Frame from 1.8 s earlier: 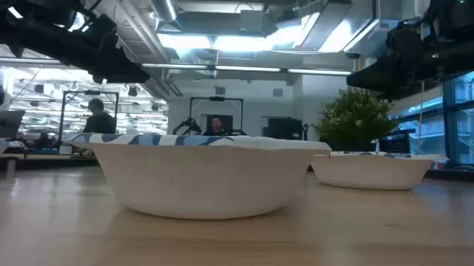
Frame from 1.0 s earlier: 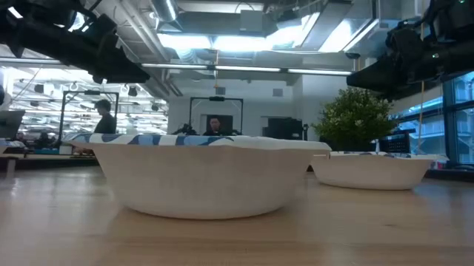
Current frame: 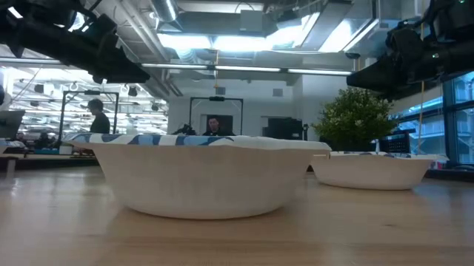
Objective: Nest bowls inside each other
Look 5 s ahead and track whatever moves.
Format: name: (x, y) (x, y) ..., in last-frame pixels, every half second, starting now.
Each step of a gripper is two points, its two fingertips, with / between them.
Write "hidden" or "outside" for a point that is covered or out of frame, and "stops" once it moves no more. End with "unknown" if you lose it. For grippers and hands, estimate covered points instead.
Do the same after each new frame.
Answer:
robot's right gripper: (346, 80)/(346, 82) (346, 79)/(346, 81) (345, 78)/(345, 80) (344, 58)/(344, 61) (345, 54)/(345, 57) (345, 42)/(345, 45) (346, 59)/(345, 66) (352, 47)/(345, 69) (358, 75)/(356, 93) (392, 78)/(391, 92) (394, 126)/(401, 135)

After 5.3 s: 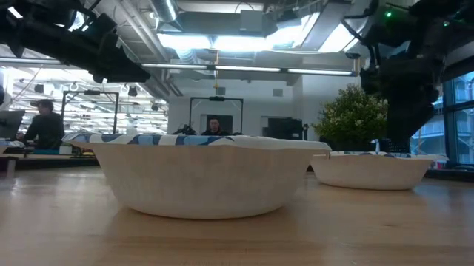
blue-patterned paper bowl: (373, 169) (373, 169) (365, 164) (357, 156) (346, 149) (323, 140) (276, 125) (215, 116) (184, 121) (174, 126) (173, 133)
robot's right gripper: (390, 140)/(396, 147) (395, 165)/(400, 167) (394, 172)/(397, 172) (377, 165)/(378, 166) (329, 122)/(330, 124) (321, 123)/(321, 123) (276, 106)/(276, 106) (219, 92)/(219, 92) (194, 107)/(194, 107) (186, 107)/(186, 107) (185, 110)/(186, 112)

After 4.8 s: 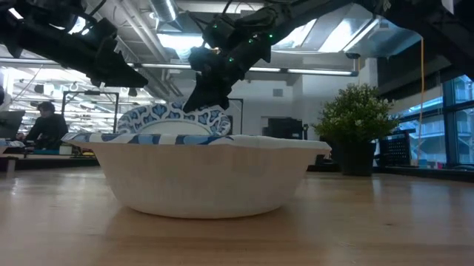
robot's right gripper: (186, 111)/(186, 112) (183, 109)/(185, 112) (184, 108)/(188, 114) (201, 94)/(203, 101) (228, 70)/(224, 82) (288, 71)/(284, 84) (380, 60)/(369, 80) outside outside outside outside

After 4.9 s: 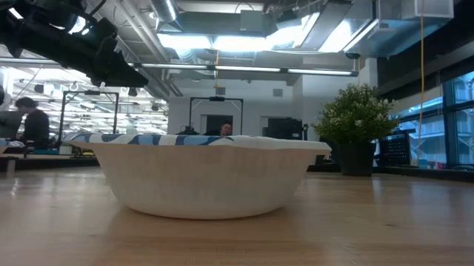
blue-patterned paper bowl: hidden hidden hidden (472, 151) (414, 131) (317, 98) (234, 90) (191, 104) (176, 119) (173, 128) (176, 137)
robot's right gripper: outside outside outside outside (427, 135)/(427, 135) (322, 80)/(322, 80) (245, 84)/(245, 84) (208, 101)/(208, 101) (197, 111)/(197, 111) (197, 126)/(197, 126) (197, 125)/(197, 126)

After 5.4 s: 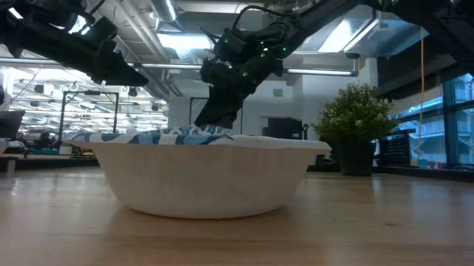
robot's right gripper: (197, 124)/(198, 127) (196, 123)/(198, 126) (203, 90)/(203, 95) (231, 86)/(229, 93) (252, 87)/(251, 96) (266, 110)/(265, 117) (264, 108)/(263, 116) (264, 108)/(264, 116) (266, 106)/(266, 115) (266, 87)/(267, 117) (249, 74)/(255, 106)

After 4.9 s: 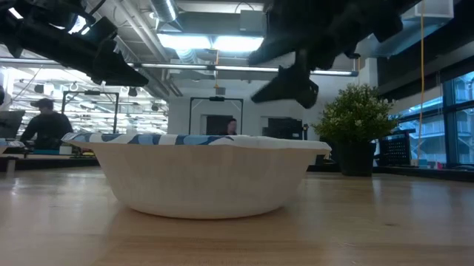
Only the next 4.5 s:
blue-patterned paper bowl with worn rim: (199, 174) (199, 174) (200, 173) (206, 169) (204, 154) (195, 132) (187, 111) (182, 116) (177, 126) (180, 139)
robot's right gripper: (250, 65)/(253, 101) (262, 101)/(267, 127) (273, 148)/(280, 169) (277, 154)/(283, 173) (280, 158)/(282, 168) (278, 160)/(278, 161) (245, 111)/(246, 111) (221, 78)/(221, 78) (214, 112)/(214, 112) (217, 125)/(217, 125)

